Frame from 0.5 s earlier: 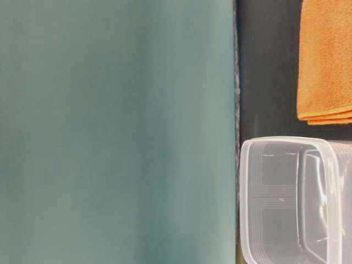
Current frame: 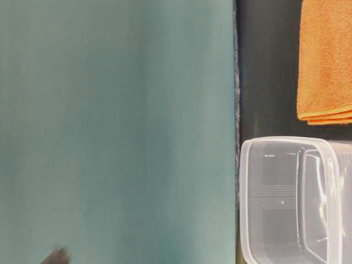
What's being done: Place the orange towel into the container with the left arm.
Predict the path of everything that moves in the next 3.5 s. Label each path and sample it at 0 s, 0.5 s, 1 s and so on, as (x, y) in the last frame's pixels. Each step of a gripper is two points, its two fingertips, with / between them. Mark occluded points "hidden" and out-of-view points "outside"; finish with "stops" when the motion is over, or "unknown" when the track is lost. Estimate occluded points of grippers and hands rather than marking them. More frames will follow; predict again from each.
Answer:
orange towel: (327, 61) (327, 61) (327, 61) (328, 61) (330, 61) (333, 62) (291, 110) (235, 174)
robot gripper: outside outside outside (299, 54)/(295, 45) (323, 47)/(320, 40) (347, 40)/(346, 35) (298, 102)/(296, 97) (227, 184)/(223, 179)

